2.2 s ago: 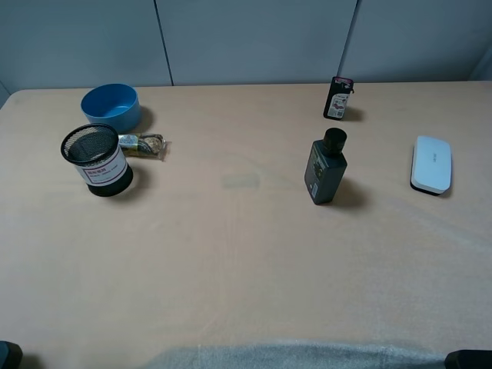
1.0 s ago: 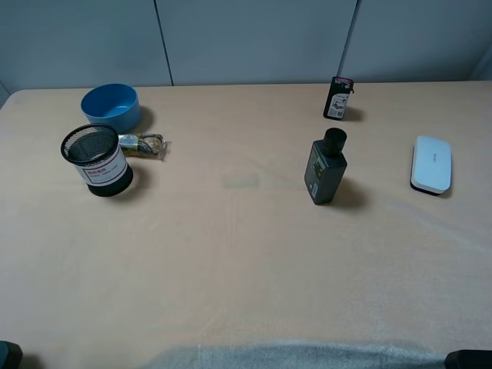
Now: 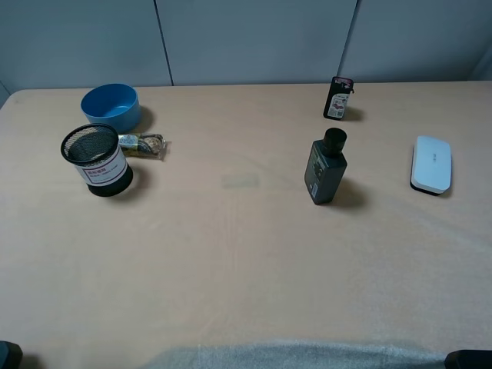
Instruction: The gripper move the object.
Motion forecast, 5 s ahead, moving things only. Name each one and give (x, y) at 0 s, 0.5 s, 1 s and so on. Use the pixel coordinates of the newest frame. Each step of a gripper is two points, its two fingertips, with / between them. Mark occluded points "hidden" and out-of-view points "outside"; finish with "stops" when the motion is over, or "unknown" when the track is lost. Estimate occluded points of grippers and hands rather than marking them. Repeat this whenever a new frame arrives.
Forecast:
black gripper: outside (471, 73)/(490, 96) (448, 86)/(490, 105) (423, 106)/(490, 118) (416, 126)/(481, 135) (410, 138)/(472, 147) (408, 146)/(469, 155) (410, 150)/(470, 159) (406, 157)/(464, 166) (403, 162)/(461, 170) (401, 165)/(458, 174)

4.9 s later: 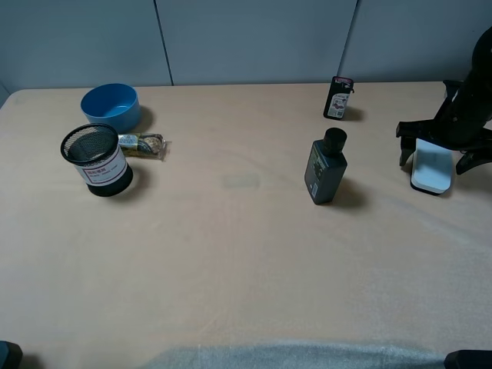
white rounded case with black base: (430, 165) (430, 165) (430, 165) (430, 165) (430, 165) (445, 139) (449, 72) (406, 38) (334, 39) (291, 70) (267, 93)
black gripper: (401, 165)/(458, 174) (401, 165)/(458, 173) (405, 165)/(455, 171) (410, 165)/(450, 169) (410, 165)/(450, 169) (423, 141)/(467, 143) (427, 77)/(475, 73) (385, 44)/(432, 37) (314, 45)/(359, 32) (274, 75)/(311, 61) (252, 99)/(285, 83)

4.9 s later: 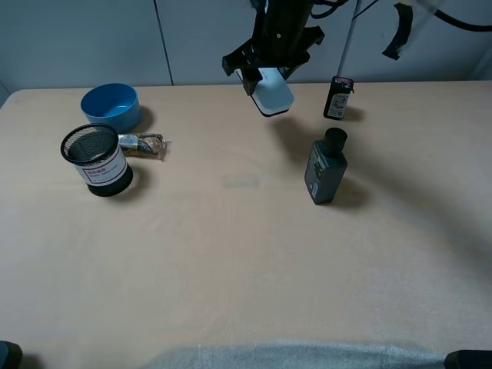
white rounded case with black base: (265, 89) (275, 112) (290, 111) (294, 115) (298, 119) (301, 121) (299, 122) stops
black gripper: (250, 95)/(284, 79) (261, 119)/(293, 103) (276, 118)/(306, 103) (280, 123)/(310, 108) (285, 127)/(314, 112) (288, 130)/(317, 115) (283, 128)/(318, 112) (279, 126)/(320, 110) (281, 84)/(329, 69) outside outside

